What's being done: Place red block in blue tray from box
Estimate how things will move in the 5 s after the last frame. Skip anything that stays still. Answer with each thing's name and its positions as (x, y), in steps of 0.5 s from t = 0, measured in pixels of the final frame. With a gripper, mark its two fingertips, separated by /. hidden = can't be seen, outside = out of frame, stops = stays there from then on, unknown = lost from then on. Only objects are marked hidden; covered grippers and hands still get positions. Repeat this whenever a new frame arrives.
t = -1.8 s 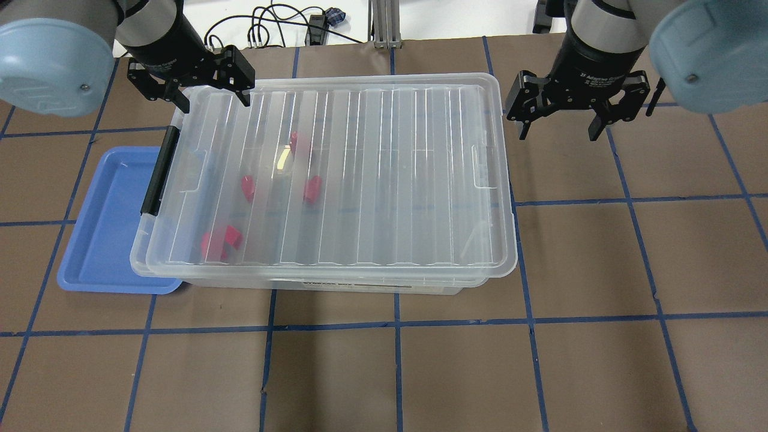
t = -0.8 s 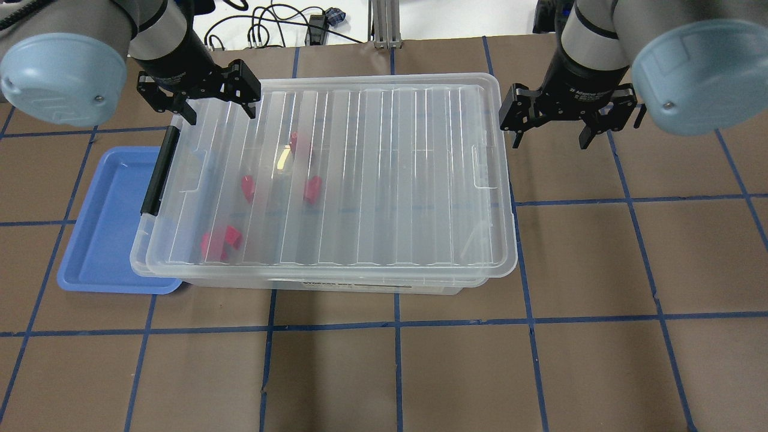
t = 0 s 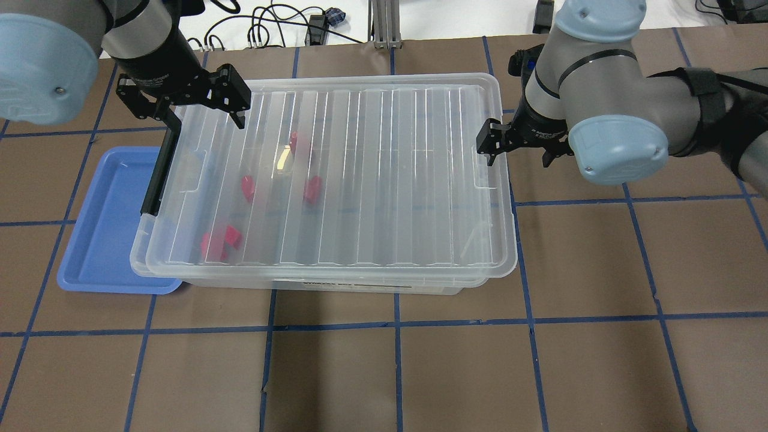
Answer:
clear plastic box lid: (337, 175) (360, 174) (410, 174) (441, 175) (448, 175) stops
robot's left gripper: (182, 129)/(241, 124) (182, 133)/(240, 129) (181, 129)/(239, 126) (194, 139)/(248, 134) (211, 152)/(259, 143) (222, 166)/(266, 154) (222, 171)/(264, 159) (222, 180)/(262, 167) (221, 191)/(261, 178) (226, 201)/(266, 189) (238, 204)/(265, 194)
robot's right gripper: (493, 159)/(543, 161) (516, 154)/(567, 151) (570, 141)/(624, 138) (600, 143)/(656, 141) (605, 141)/(661, 140) (559, 110)/(621, 107) (519, 103)/(581, 104) (525, 108)/(587, 108) stops

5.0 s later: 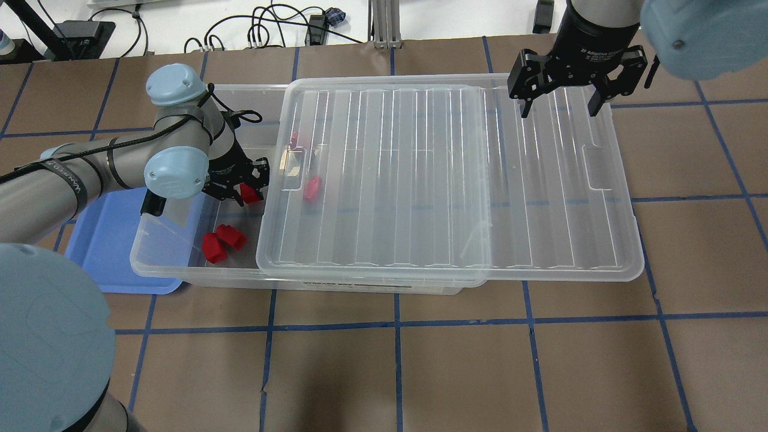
clear plastic box lid: (448, 175) (448, 175) (448, 175) (448, 175) (448, 175) (448, 175) (448, 175) (439, 175) (397, 175) (373, 176) (354, 176)
red block: (248, 191) (240, 166) (218, 142) (149, 145) (119, 159) (133, 180) (143, 188) stops
robot's left gripper: (240, 203)/(264, 195) (249, 184)/(263, 179) (216, 152)/(233, 148) (134, 142)/(151, 142) (113, 170)/(128, 171) (129, 184)/(143, 184) (110, 163)/(151, 164) (132, 114)/(185, 113) (182, 127)/(242, 122) (175, 128)/(237, 120) (171, 126)/(232, 117)
robot's right gripper: (526, 112)/(588, 111) (525, 111)/(587, 111) (525, 105)/(587, 105) (543, 96)/(605, 97) (627, 91)/(689, 91) (657, 133)/(714, 132) (646, 160)/(699, 160) (616, 161)/(668, 161) (571, 160)/(622, 160) (523, 159)/(575, 159) (518, 156)/(569, 156)

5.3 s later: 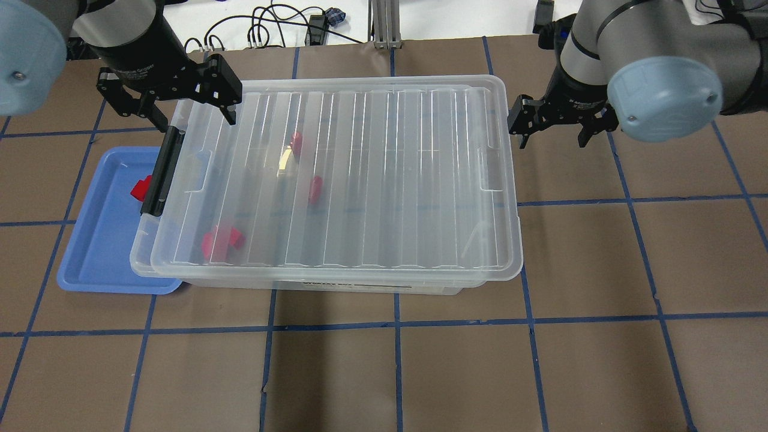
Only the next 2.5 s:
robot's right gripper: (524, 142)/(579, 142) (526, 139)/(589, 136) (530, 141)/(597, 138) stops

